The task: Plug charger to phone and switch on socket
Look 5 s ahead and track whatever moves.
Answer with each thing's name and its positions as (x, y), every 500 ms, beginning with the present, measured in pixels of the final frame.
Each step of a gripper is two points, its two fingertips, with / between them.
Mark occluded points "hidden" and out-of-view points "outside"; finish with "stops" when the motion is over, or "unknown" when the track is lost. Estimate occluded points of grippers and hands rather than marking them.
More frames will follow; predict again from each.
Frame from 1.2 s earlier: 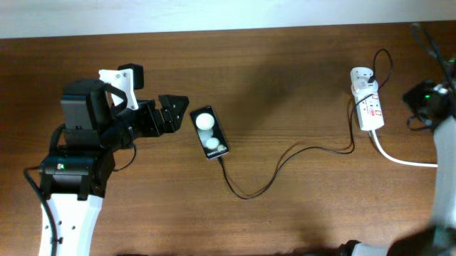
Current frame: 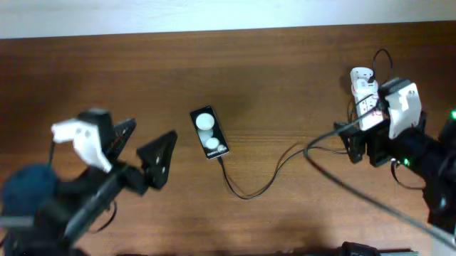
robot's left gripper: (136, 118)/(173, 127) (163, 225)/(192, 228) (159, 223)/(190, 229) (126, 153)/(162, 157) (130, 160)/(167, 164) stops
robot's right gripper: (336, 123)/(375, 102) (331, 127)/(367, 103) (306, 129)/(326, 126) (306, 129)/(325, 126) (306, 129)/(326, 126) (315, 117)/(338, 110) (336, 128)/(381, 100) (321, 159)/(357, 158) (322, 153)/(356, 152) (331, 150)/(366, 154) (331, 150)/(366, 154)

